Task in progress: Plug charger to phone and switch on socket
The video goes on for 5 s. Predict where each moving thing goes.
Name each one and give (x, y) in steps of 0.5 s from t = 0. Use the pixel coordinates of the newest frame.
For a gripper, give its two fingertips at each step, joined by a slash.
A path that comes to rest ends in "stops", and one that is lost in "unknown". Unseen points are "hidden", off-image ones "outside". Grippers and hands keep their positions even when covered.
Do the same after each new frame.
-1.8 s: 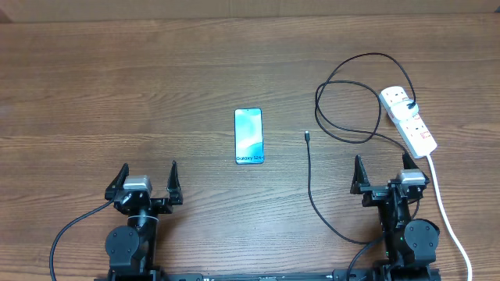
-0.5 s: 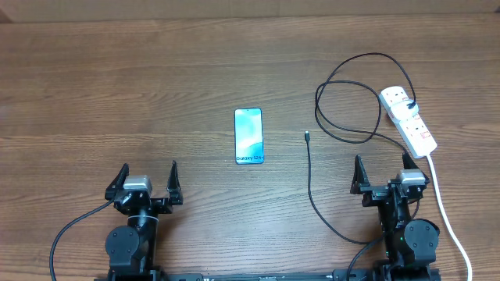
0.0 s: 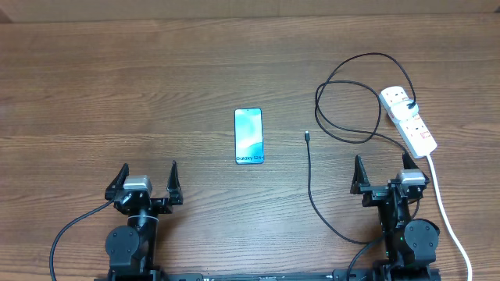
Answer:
robot's left gripper: (129, 166)/(171, 164) (129, 166)/(171, 164) (129, 166)/(171, 164) (129, 166)/(171, 164) (129, 166)/(171, 164) (129, 165)/(171, 164) (145, 151)/(182, 164) (89, 141)/(143, 153) (129, 64)/(179, 81) (221, 67)/(262, 72) (241, 105)/(288, 112)

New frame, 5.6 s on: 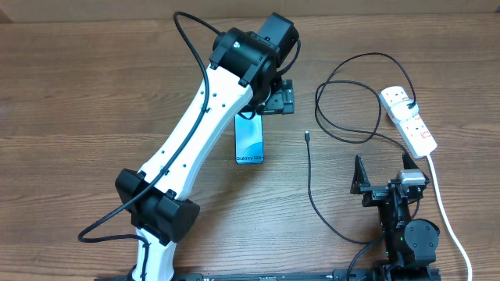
robot's left gripper: (236, 111)/(279, 107) (228, 106)/(271, 102) (226, 107)/(268, 104) (225, 112)/(267, 109) (225, 121)/(265, 119) (226, 121)/(266, 119) (231, 123)/(271, 120) (236, 132)/(274, 130) (219, 126)/(256, 118) (240, 128)/(276, 125) (229, 136)/(264, 133)

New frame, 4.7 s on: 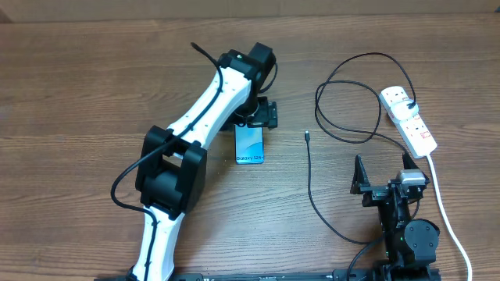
robot's left gripper: (231, 131)/(267, 128) (232, 136)/(267, 134) (230, 135)/(264, 134) (230, 132)/(265, 132) (229, 137)/(263, 137) (230, 138)/(264, 137) (229, 138)/(263, 136) (231, 139)/(259, 138) (233, 139)/(258, 138) stops

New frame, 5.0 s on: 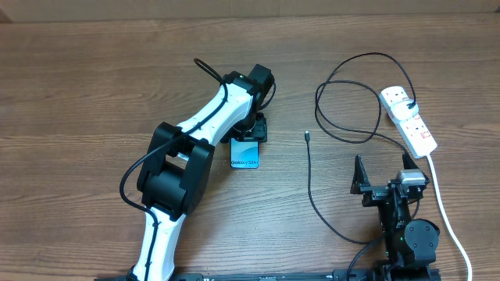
blue-screen smartphone: (245, 139) (243, 139) (243, 134) (250, 128) (259, 122) (261, 108) (257, 95) (255, 89) stops
robot's left gripper: (231, 142)/(256, 141) (229, 142)/(255, 141) (230, 139)/(255, 137) (238, 140)/(262, 132) (252, 133)/(270, 115) (255, 118)/(266, 93) (254, 105)/(258, 78) (255, 101)/(257, 74) stops

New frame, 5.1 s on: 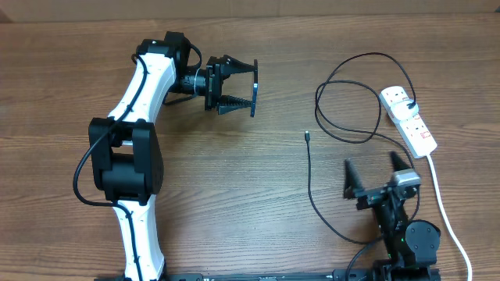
robot's right gripper: (347, 161)/(388, 153) (312, 199)/(329, 176) (313, 196)/(331, 175) (314, 195)/(331, 175) (313, 197)/(329, 177) (320, 201)/(334, 171) (332, 175)/(364, 151) (336, 148)/(373, 141) (303, 147)/(340, 140) (254, 114)/(291, 111) (248, 101)/(283, 103)

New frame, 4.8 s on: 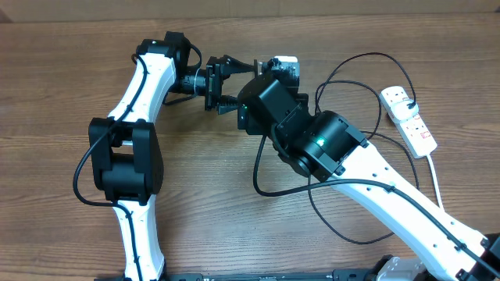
blue-screen smartphone: (254, 88) (254, 88) hidden hidden hidden hidden hidden hidden (262, 81) (264, 85) (261, 91)
robot's left gripper: (253, 100)/(255, 73) (253, 100)/(255, 73) (253, 100)/(255, 73) (253, 100)/(255, 73) (253, 100)/(255, 73) (253, 100)/(255, 73) (252, 100)/(255, 72) (252, 104)/(254, 63) (252, 102)/(254, 63) (252, 92)/(253, 73) (253, 84)/(253, 80)
robot's right gripper: (248, 102)/(284, 103) (248, 98)/(276, 100) (250, 98)/(271, 99) (250, 97)/(265, 97) (253, 96)/(261, 96) (254, 97)/(260, 97) (255, 97)/(258, 97) (258, 97)/(258, 97) (262, 87)/(262, 87) (262, 87)/(262, 87) (258, 91)/(258, 91)

